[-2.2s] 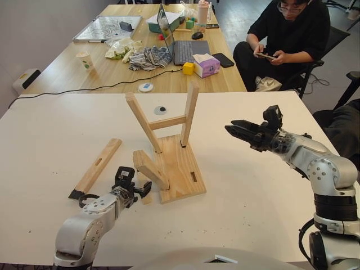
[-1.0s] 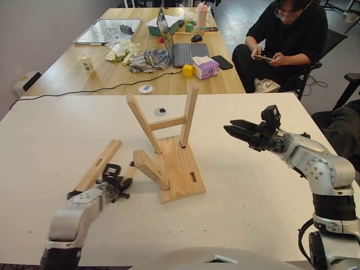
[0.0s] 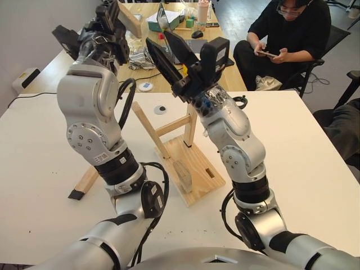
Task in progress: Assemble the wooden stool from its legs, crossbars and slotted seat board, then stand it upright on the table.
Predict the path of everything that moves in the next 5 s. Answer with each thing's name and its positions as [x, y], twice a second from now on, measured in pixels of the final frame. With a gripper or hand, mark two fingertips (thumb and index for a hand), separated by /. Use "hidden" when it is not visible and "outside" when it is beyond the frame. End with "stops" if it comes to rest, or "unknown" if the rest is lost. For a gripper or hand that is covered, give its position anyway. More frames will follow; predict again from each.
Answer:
short wooden crossbar: [124, 15] [134, 20] [136, 19] [161, 16] [146, 48] [137, 56] [133, 55] [131, 58] [97, 60] [51, 65] [64, 95]
left gripper: [107, 0]/[116, 1] [121, 12]/[130, 10] [122, 6]/[132, 4] [126, 26]/[135, 24] [150, 68]/[157, 40] [150, 74]/[154, 44] [141, 68]/[144, 45] [135, 67]/[138, 51] [98, 61]/[104, 55] [51, 62]/[59, 63] [63, 92]/[71, 92]
right gripper: [147, 38]/[164, 30] [147, 37]/[160, 32] [147, 35]/[158, 32] [161, 9]/[175, 8] [155, 56]/[158, 47] [150, 69]/[149, 57] [147, 68]/[145, 55] [144, 72]/[142, 55] [163, 65]/[167, 42] [195, 47]/[206, 27] [197, 60]/[207, 41]

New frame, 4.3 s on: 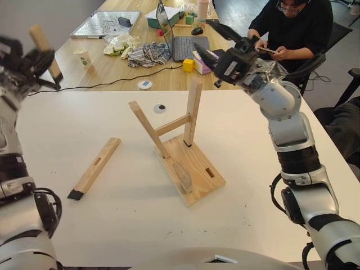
short wooden crossbar: [46, 53] [59, 83] [71, 113] [84, 143] [84, 147] [85, 147] [80, 150] [80, 152] [79, 153] [76, 154] [73, 155]
slotted wooden leg: [96, 168] [96, 168] [96, 168] [96, 168] [97, 168] [97, 167] [92, 168] [91, 169] [90, 170] [88, 170] [87, 170]
left gripper: [47, 50]/[55, 51] [59, 80]/[66, 80] [71, 110]/[78, 110] [83, 140]/[90, 139] [83, 143]/[90, 143] [84, 143]/[91, 142] [78, 148]/[85, 146] [78, 149]/[85, 147] [77, 150]/[84, 149] [77, 159]/[86, 158] [76, 170]/[89, 169]
right gripper: [193, 42]/[206, 21] [196, 55]/[207, 35] [199, 67]/[208, 49] [201, 79]/[209, 64] [201, 83]/[207, 67] [200, 89]/[206, 75] [200, 91]/[206, 77] [200, 92]/[206, 78] [200, 93]/[205, 78] [202, 94]/[207, 80] [204, 96]/[210, 82]
hand on the left: [265, 46]/[260, 51] [265, 45]/[260, 51] [265, 45]/[259, 51] [264, 45]/[259, 51] [264, 46]/[260, 52] [264, 44]/[260, 52] [263, 37]/[256, 50] [263, 42]/[258, 54] [263, 47]/[260, 58] [263, 49]/[260, 58] [263, 50]/[260, 57]

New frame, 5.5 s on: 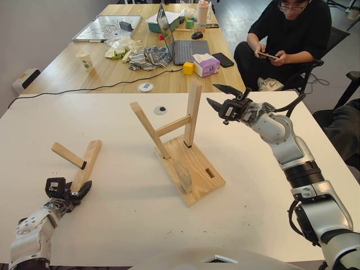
partly assembled wooden stool: [180, 148] [180, 148] [180, 148] [180, 148] [180, 148] [180, 148] [180, 148] [180, 148] [180, 147] [179, 145] [169, 134]
short wooden crossbar: [69, 156] [69, 66] [92, 29] [131, 28] [162, 27] [162, 29] [164, 30] [187, 20] [214, 25] [199, 65] [192, 82]
slotted wooden leg: [85, 170] [101, 89] [130, 55] [168, 53] [199, 52] [200, 53] [203, 52] [220, 44] [240, 46] [234, 74] [229, 88]
left gripper: [76, 181]/[92, 181] [88, 108]/[105, 108] [114, 79]/[131, 79] [149, 79]/[164, 79] [178, 79]/[190, 80] [179, 82]/[190, 83] [178, 85]/[189, 86] [164, 96]/[175, 97] [146, 109]/[160, 111] [144, 106]/[163, 109] [136, 89]/[159, 104]
right gripper: [206, 98]/[213, 84] [220, 85]/[229, 71] [223, 67]/[234, 51] [220, 46]/[229, 26] [216, 30]/[224, 7] [207, 32]/[213, 15] [201, 33]/[205, 20] [221, 26]/[226, 10] [244, 30]/[248, 16] [231, 66]/[230, 57] [224, 82]/[220, 77]

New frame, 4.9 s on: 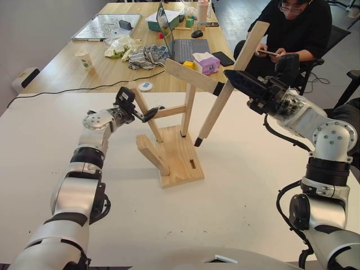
partly assembled wooden stool: [169, 135] [166, 132] [166, 132] [166, 132] [166, 133] [163, 138] [163, 139] [163, 140] [163, 138] [161, 135] [160, 134]
short wooden crossbar: [194, 77] [184, 103] [194, 91] [192, 92] [180, 109] [167, 123] [178, 131] [184, 140] [181, 143] [176, 144] [170, 146]
slotted wooden leg: [232, 83] [215, 108] [224, 96] [222, 97] [207, 115] [194, 129] [203, 139] [212, 145] [210, 144] [205, 142] [201, 140]
left gripper: [137, 97]/[159, 109] [134, 59]/[158, 86] [124, 122]/[142, 148] [144, 138]/[156, 163] [156, 144]/[161, 160] [153, 148]/[154, 163] [152, 150]/[152, 164] [153, 150]/[153, 165] [152, 148]/[153, 162] [151, 145]/[153, 158] [151, 143]/[153, 156]
right gripper: [227, 78]/[224, 71] [210, 96]/[206, 100] [221, 84]/[217, 88] [218, 85]/[214, 89] [203, 103]/[199, 107] [189, 117]/[185, 125] [199, 131]/[197, 141] [205, 138]/[206, 150] [202, 138]/[204, 151] [196, 137]/[199, 150] [191, 136]/[194, 150]

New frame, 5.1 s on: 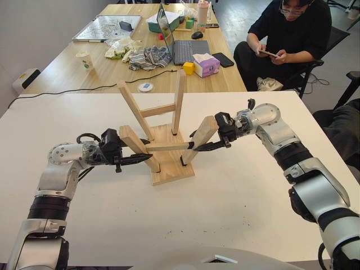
left gripper: [151, 142]/[153, 155] [151, 143]/[153, 157] [148, 145]/[152, 160] [159, 136]/[161, 153] [171, 127]/[169, 146] [179, 122]/[174, 142] [173, 129]/[169, 147] [171, 127]/[168, 144] [168, 128]/[166, 145] [167, 133]/[165, 148] [168, 111]/[164, 131]

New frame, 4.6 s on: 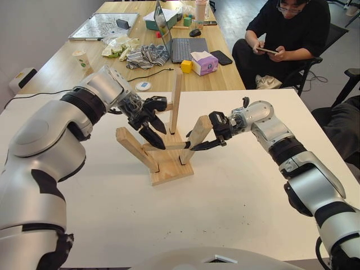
short wooden crossbar: [166, 146] [166, 145] [166, 145] [167, 145] [168, 146] [164, 143] [161, 141] stops
slotted wooden leg: [196, 140] [196, 139] [195, 138] [196, 139] [198, 140] [193, 137] [189, 135] stops
left gripper: [166, 134]/[165, 149] [168, 105]/[164, 127] [170, 76]/[162, 105] [119, 89]/[118, 116] [111, 119]/[118, 144] [125, 138]/[138, 160] [129, 133]/[141, 156] [132, 130]/[140, 149] [137, 130]/[141, 144] stops
right gripper: [186, 136]/[190, 150] [186, 136]/[190, 149] [186, 135]/[190, 148] [221, 101]/[223, 123] [199, 94]/[201, 123] [167, 107]/[171, 136] [164, 103]/[170, 132] [159, 109]/[166, 135] [148, 129]/[156, 150] [154, 134]/[159, 148] [156, 137]/[158, 147]
hand on the right: [275, 51]/[268, 54] [275, 50]/[268, 54] [275, 50]/[268, 54] [277, 51]/[270, 54] outside [276, 56]/[269, 57] [277, 54]/[271, 56] [277, 53]/[272, 55] [277, 52]/[272, 55] [276, 52]/[271, 55] [281, 56]/[272, 59]

